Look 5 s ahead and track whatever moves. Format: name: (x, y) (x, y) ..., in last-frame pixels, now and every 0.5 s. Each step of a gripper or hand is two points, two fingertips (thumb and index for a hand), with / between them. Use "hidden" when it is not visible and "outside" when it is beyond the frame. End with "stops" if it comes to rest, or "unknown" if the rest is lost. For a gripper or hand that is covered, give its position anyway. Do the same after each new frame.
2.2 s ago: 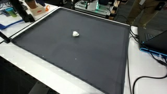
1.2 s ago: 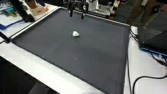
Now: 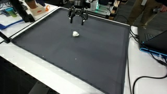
gripper: (72, 24)/(83, 25) (74, 25)/(85, 26) (74, 26)/(85, 27) (75, 25)/(85, 26) (75, 24)/(86, 25) (74, 22)/(84, 23) (71, 22)/(82, 24) (73, 23)/(84, 25) (73, 24)/(84, 27) (72, 21)/(84, 25) (71, 21)/(82, 25)

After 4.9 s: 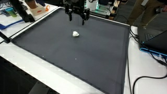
teal scoop with black grip block: (158, 10) (159, 10) (160, 11) (160, 11) (160, 11) (159, 11) (159, 11) (160, 12) (152, 7) (154, 4) hidden
human hand: (162, 9)/(160, 13) (162, 9)/(161, 13) (163, 9)/(162, 13) (164, 9)/(162, 13) (164, 9)/(162, 13) (163, 9)/(161, 13) (163, 9)/(161, 13) (162, 11)/(161, 15) (154, 7)/(153, 10) (156, 4)/(155, 7) outside
gripper: (71, 21)/(83, 24) (70, 22)/(81, 26) (68, 24)/(79, 28) (66, 26)/(78, 31) (65, 30)/(77, 34) (65, 30)/(76, 35) (64, 30)/(74, 35) (64, 28)/(75, 33) (70, 25)/(81, 29) (75, 19)/(85, 22) (77, 16)/(87, 18)

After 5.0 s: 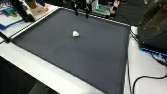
teal scoop with black grip block: hidden hidden hidden (152, 7) (135, 5) (104, 4) (98, 5) (98, 6) (97, 7) (96, 8) (88, 10)
human hand: outside outside outside (152, 10)/(151, 14) (133, 5)/(132, 9) (104, 5)/(101, 8) (109, 6)/(106, 9) (126, 7)/(124, 11) (143, 8)/(142, 12) outside outside
gripper: (77, 16)/(87, 18) (77, 15)/(87, 18) (85, 8)/(95, 11) (87, 0)/(98, 2) (87, 0)/(98, 2) outside/(99, 0) (89, 0)/outside (92, 1)/(98, 1) (92, 1)/(98, 1) (92, 1)/(97, 1) (84, 1)/(90, 2)

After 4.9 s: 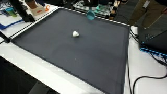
teal scoop with black grip block: (91, 10) (83, 11) (80, 14) (78, 17) (76, 21) (76, 23) (75, 25) (75, 25) (76, 21) (86, 14) (102, 5)
human hand: outside outside (162, 9)/(162, 12) (161, 9)/(161, 12) (160, 9)/(160, 12) (160, 9)/(160, 12) (161, 9)/(161, 12) (162, 9)/(163, 12) outside outside (140, 9)/(140, 13)
gripper: (87, 2)/(93, 2) outside/(86, 1) (77, 4)/(84, 5) (73, 11)/(79, 12) (73, 14)/(79, 15) (72, 18)/(78, 19) (72, 19)/(78, 20) (71, 21)/(77, 22) (70, 19)/(76, 21) (81, 7)/(87, 8) outside

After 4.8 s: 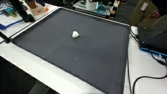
teal scoop with black grip block: (101, 5) (103, 4) (111, 4) (143, 6) (163, 7) hidden hidden hidden hidden hidden hidden
human hand: (152, 13)/(152, 16) (122, 4)/(121, 9) (108, 7)/(107, 10) (131, 9)/(130, 11) outside outside outside outside outside outside outside
gripper: outside outside outside outside (77, 5)/(89, 7) (76, 7)/(87, 9) (68, 10)/(80, 12) (71, 19)/(81, 21) (72, 21)/(82, 23) (74, 22)/(85, 24) (73, 22)/(83, 23)

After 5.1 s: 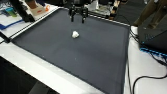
gripper: (73, 22)/(83, 23) (73, 22)/(83, 23) (71, 22)/(81, 23) (76, 24)/(86, 25) (76, 25)/(87, 26) (74, 24)/(85, 26) (73, 24)/(84, 26) (72, 21)/(83, 24) (70, 20)/(82, 23) (69, 20)/(81, 24) (66, 20)/(78, 25)

